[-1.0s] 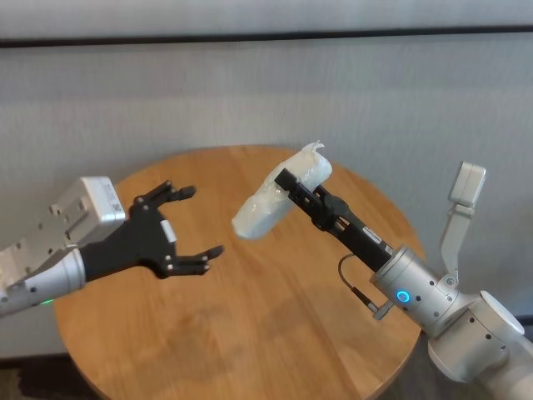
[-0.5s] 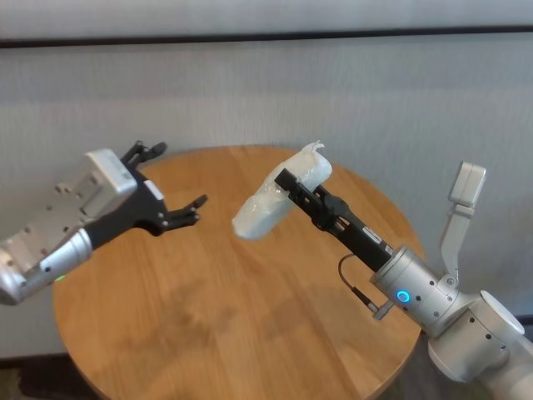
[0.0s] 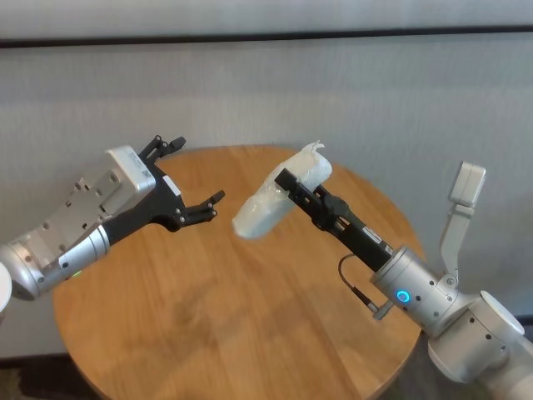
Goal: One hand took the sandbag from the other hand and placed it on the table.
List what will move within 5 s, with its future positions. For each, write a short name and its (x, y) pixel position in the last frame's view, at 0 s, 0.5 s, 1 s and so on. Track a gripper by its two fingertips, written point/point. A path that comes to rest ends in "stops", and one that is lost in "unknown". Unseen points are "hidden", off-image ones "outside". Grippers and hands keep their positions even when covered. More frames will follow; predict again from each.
white sandbag: (281, 193) (291, 197) (300, 202) (325, 220) (355, 243) (379, 261) (380, 260) (377, 258) (377, 258) (357, 250) (350, 255)
robot's right gripper: (286, 166)/(295, 164) (286, 168)/(295, 166) (291, 181)/(303, 175) (319, 205)/(332, 196) (348, 229)/(362, 218) (360, 246)/(375, 232) (362, 245)/(377, 232) (360, 243)/(375, 231) (359, 244)/(374, 231) (356, 246)/(377, 228) (355, 248)/(379, 227)

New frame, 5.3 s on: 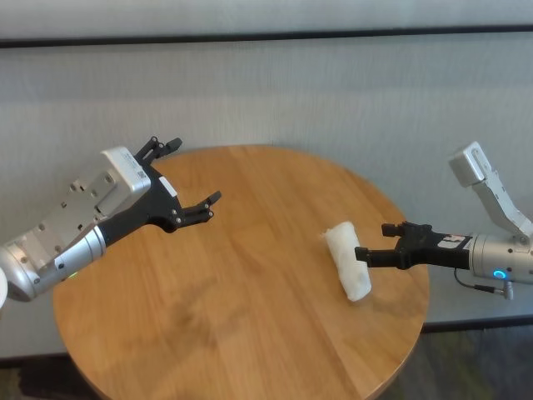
white sandbag: (349, 261) (338, 263) (334, 264) stops
robot's right gripper: (352, 248)/(377, 227) (330, 242)/(355, 217) (294, 222)/(321, 190) (262, 196)/(291, 160) (233, 176)/(264, 137) (220, 169)/(250, 128) (224, 163)/(255, 121) stops

